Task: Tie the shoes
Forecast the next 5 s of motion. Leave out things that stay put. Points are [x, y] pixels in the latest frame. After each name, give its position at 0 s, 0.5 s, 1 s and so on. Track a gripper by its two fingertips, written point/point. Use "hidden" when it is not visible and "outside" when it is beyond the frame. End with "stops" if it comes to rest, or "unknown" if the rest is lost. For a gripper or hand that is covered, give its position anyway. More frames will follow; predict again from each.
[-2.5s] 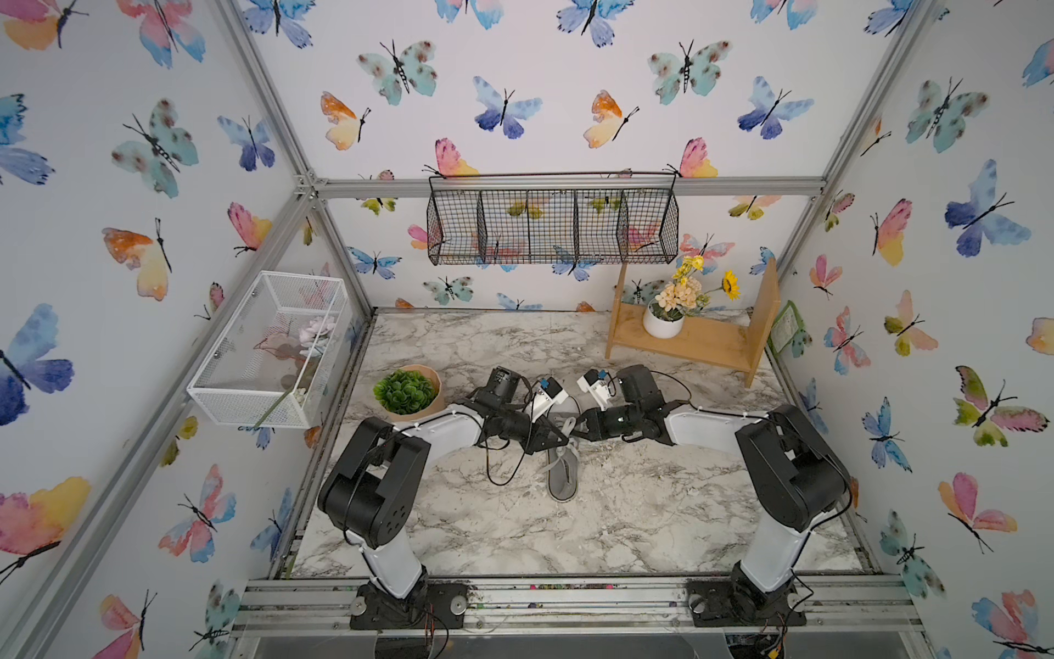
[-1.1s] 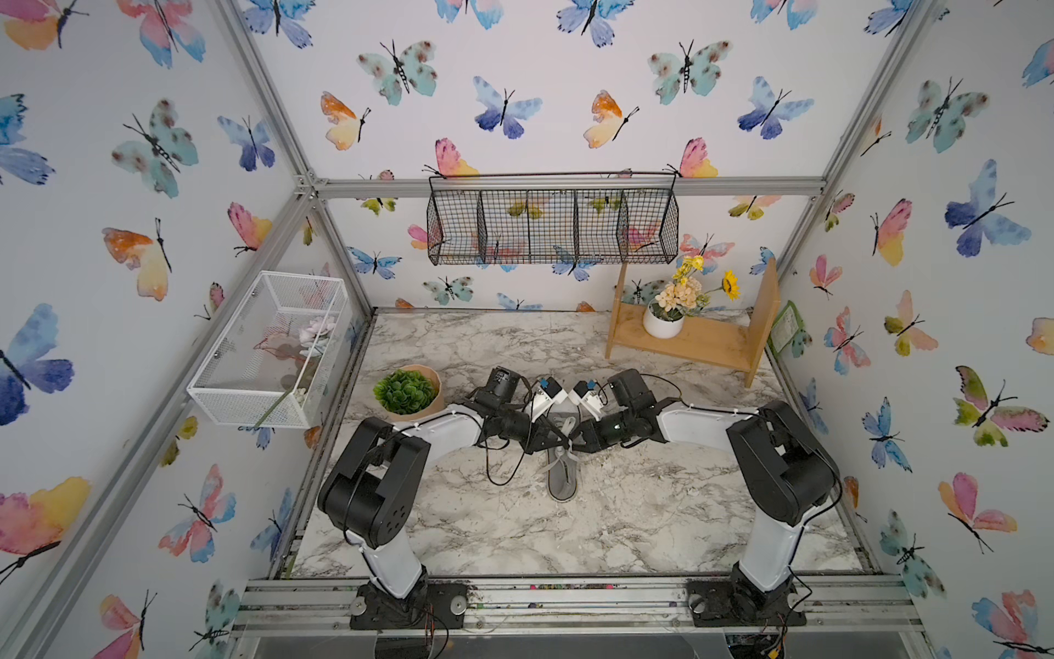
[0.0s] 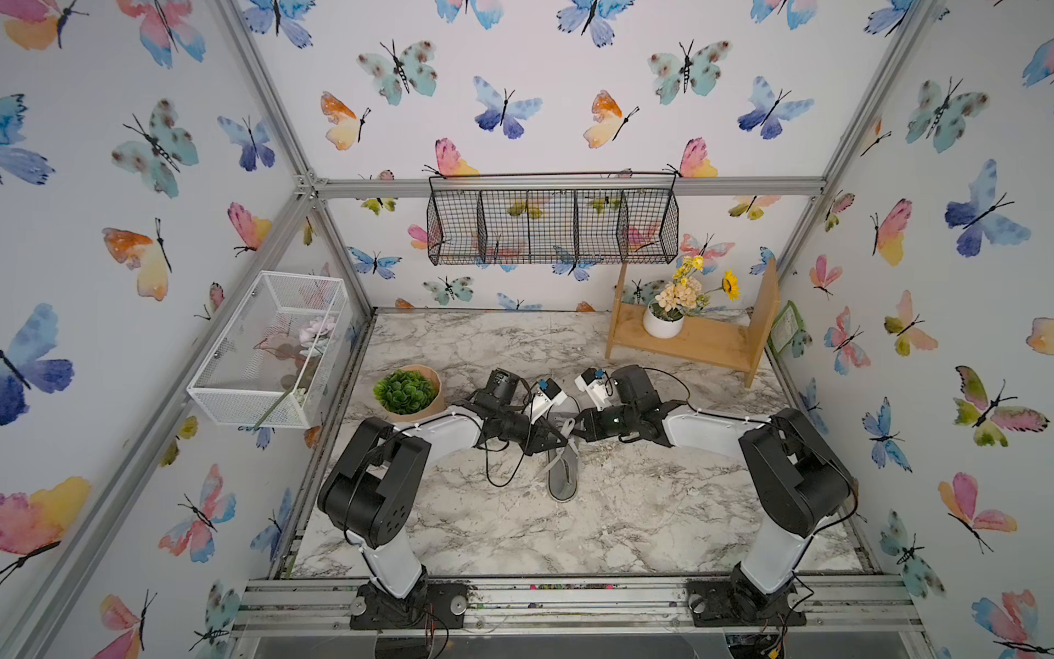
left gripper: [568, 445]/[568, 442] [567, 443]/[567, 439] [567, 440]/[565, 437] [565, 440]/[565, 437] [565, 440]/[565, 437] [565, 440]/[565, 437] [566, 441]/[565, 436] [568, 439]/[565, 430] [571, 433]/[567, 422] [576, 428]/[571, 418] [580, 423]/[575, 415]

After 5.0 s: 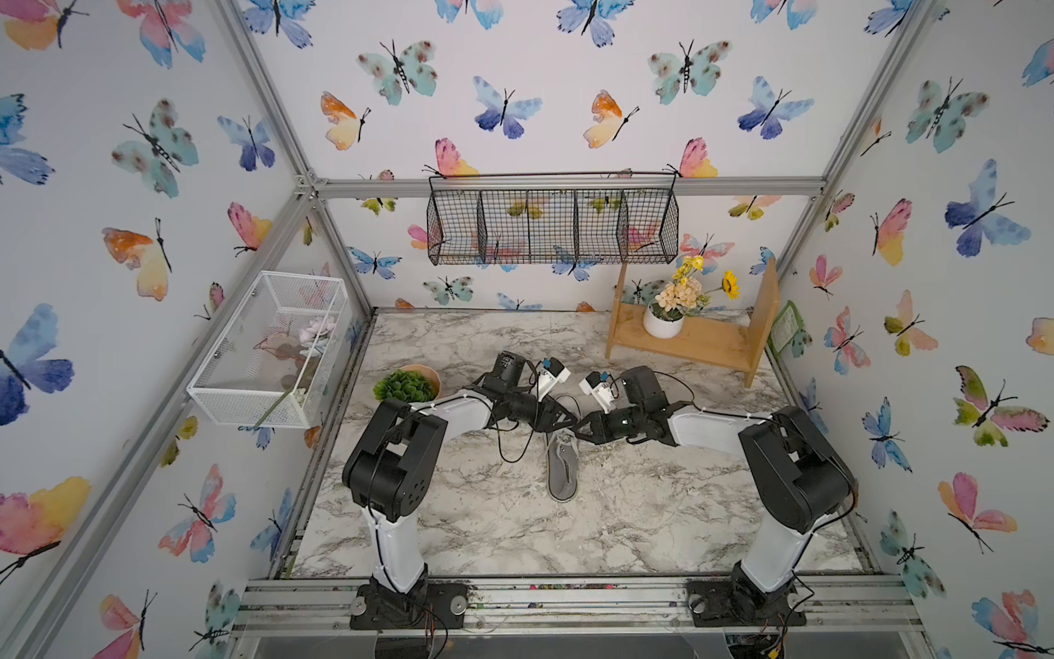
left gripper: [580, 423]/[575, 415] [578, 419]/[575, 414] [576, 420]/[574, 416] [572, 425]/[570, 421] [569, 425]/[568, 422] [567, 422]/[567, 419] [562, 423]/[562, 420] stops
right gripper: [573, 430]/[575, 435] [573, 431]/[575, 436] [573, 432]/[575, 437] [575, 431]/[576, 435] [579, 433]/[580, 437] [581, 433]/[581, 437] [584, 432]/[584, 437] [588, 432]/[588, 437] [588, 431]/[589, 434] [592, 418]/[593, 422] [580, 431]/[583, 436]

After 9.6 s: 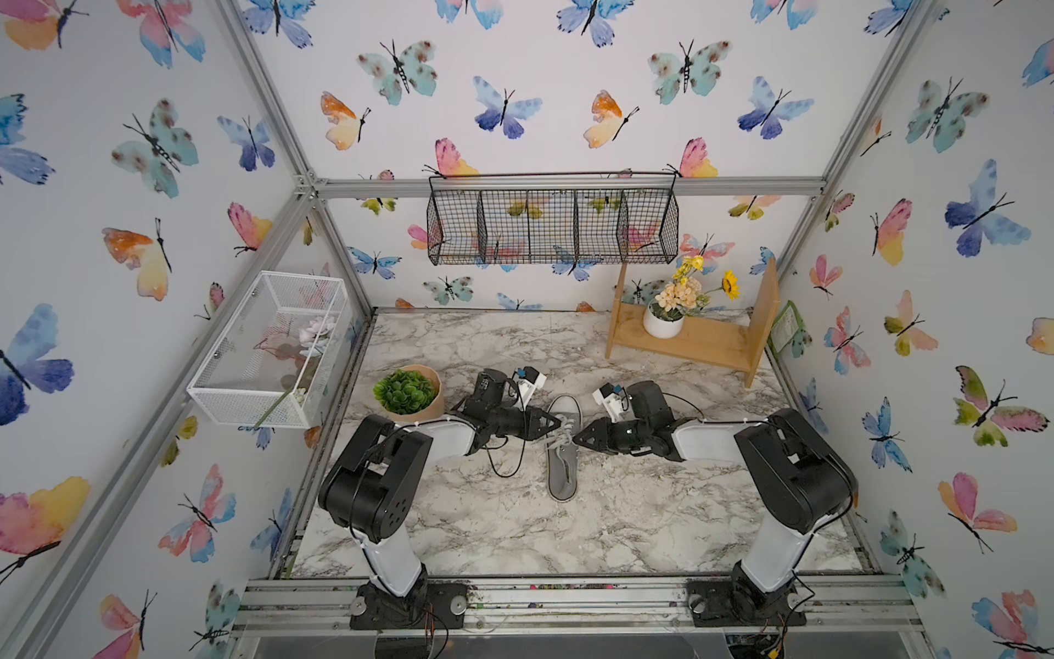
right gripper: [571, 437]/[573, 442] [577, 434]/[578, 439] [582, 432]/[583, 436] [588, 430]/[588, 433] [563, 434]/[567, 438] [552, 437]/[562, 446] [547, 440]/[562, 455] [550, 437]/[562, 448] [549, 433]/[558, 442] [543, 430]/[550, 437] [537, 428]/[543, 435]

